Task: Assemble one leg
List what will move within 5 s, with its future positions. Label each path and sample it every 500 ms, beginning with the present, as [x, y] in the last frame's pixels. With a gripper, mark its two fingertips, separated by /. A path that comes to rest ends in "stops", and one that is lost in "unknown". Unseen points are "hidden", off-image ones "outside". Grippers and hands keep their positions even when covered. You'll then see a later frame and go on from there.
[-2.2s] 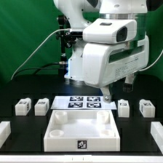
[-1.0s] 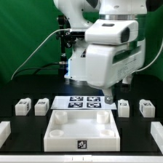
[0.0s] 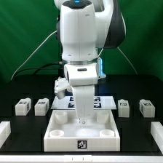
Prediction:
white square tabletop: [82, 131] [83, 133] [86, 134] [94, 136] [117, 140] [121, 141] [123, 142] stops
gripper: [83, 124]/[80, 113] [81, 119]/[81, 117] [81, 118]/[81, 117] [87, 119]/[87, 118] [116, 125]/[115, 124] [117, 126]/[117, 124] [117, 130]/[115, 121] [118, 133]/[115, 118] [117, 132]/[115, 117] [130, 111]/[144, 102] [137, 108]/[159, 102]

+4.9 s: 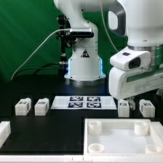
white table leg with tags: [147, 108] [147, 108] [147, 108] [147, 108] [148, 108] [151, 108] [151, 108] [147, 98] [139, 83] [131, 87] [130, 95]
gripper: [137, 108]/[157, 102] [140, 106]/outside [141, 105]/outside [141, 105]/outside [140, 107]/[161, 105] [146, 106]/[156, 105] [146, 106]/[156, 105] [141, 97]/[152, 95] [137, 87]/[148, 85] [124, 88]/[137, 86] [117, 94]/[130, 93]

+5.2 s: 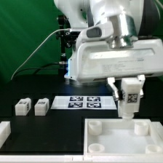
white table leg with tags: [130, 98] [145, 111] [157, 123] [157, 129] [155, 130] [153, 130] stops
gripper: [123, 99]/[136, 98] [144, 114]/[158, 112] [150, 127]/outside [148, 131]/[161, 128] [146, 134]/[160, 131] [139, 135]/outside [138, 136]/outside [138, 139]/outside [141, 123]/outside [145, 128]/outside [149, 127]/outside

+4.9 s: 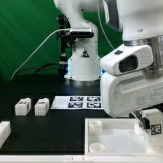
white square tabletop: [124, 141] [123, 138] [123, 137] [123, 139] [124, 141] stops
white table leg with tags: [154, 130] [153, 128] [151, 127] [151, 128] [155, 131] [156, 132] [156, 132] [157, 132] [157, 132] [156, 132] [156, 133]
gripper: [149, 127]/outside [151, 127]/outside [143, 129]/[159, 128] [137, 126]/[151, 129] [147, 124]/[154, 129] [143, 123]/[160, 131] [144, 121]/outside [143, 122]/outside [153, 121]/outside [148, 122]/[160, 127] [148, 121]/[156, 129]

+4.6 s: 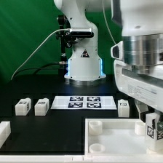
gripper: [148, 122]/[157, 127] [146, 119]/[159, 131] [138, 123]/outside [138, 126]/outside [142, 126]/[162, 124] [146, 125]/[161, 128] [147, 123]/[150, 130] [145, 123]/[161, 136] [140, 126]/outside [142, 136]/outside [154, 136]/[156, 137]

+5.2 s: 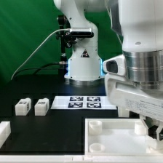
white table leg with tags: [156, 133] [157, 132] [156, 132] [155, 133] [156, 133] [156, 133] [155, 134] [153, 134] stops
gripper: [156, 137]/[156, 137] [154, 136]/[154, 136] [137, 127]/outside [139, 124]/outside [141, 128]/outside [148, 127]/outside [147, 128]/outside [147, 126]/[156, 133] [147, 124]/[154, 133] [144, 122]/outside [134, 130]/outside

